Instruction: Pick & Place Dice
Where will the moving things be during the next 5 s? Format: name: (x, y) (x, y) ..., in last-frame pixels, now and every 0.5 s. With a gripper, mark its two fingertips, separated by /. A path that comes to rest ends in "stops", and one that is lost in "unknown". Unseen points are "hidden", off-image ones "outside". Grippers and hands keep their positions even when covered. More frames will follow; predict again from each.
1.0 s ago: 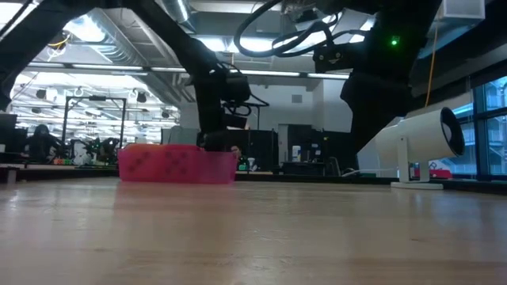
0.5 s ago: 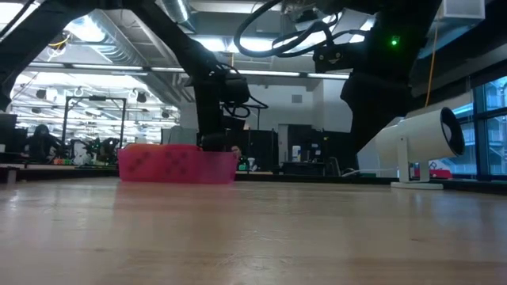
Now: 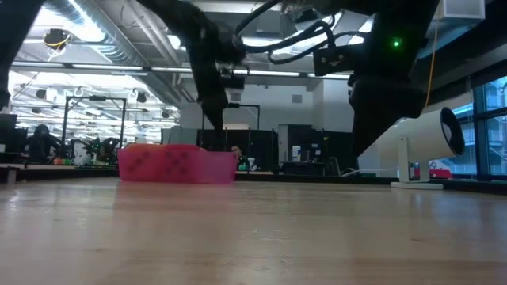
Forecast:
robot's left gripper: (219, 133)/(219, 135) (213, 89)/(214, 89) (196, 67)/(195, 66) (174, 64)/(173, 63) (154, 47)/(152, 45) (140, 45)/(138, 44) (139, 56)/(137, 54) stops
robot's right gripper: (354, 154)/(354, 146) (328, 147)/(329, 142) (322, 86)/(322, 86) (361, 81)/(361, 81) (371, 52)/(371, 52) (387, 42)/(387, 43) (392, 58)/(392, 59) (418, 52)/(416, 52) (415, 67)/(414, 68) (430, 30)/(429, 30) (433, 39)/(432, 40)

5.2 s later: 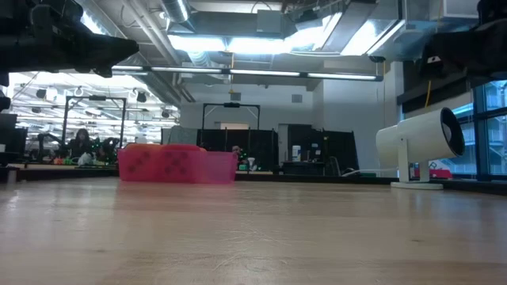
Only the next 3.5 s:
robot's right gripper: (432, 37)/(431, 38) (417, 58)/(416, 59) stops

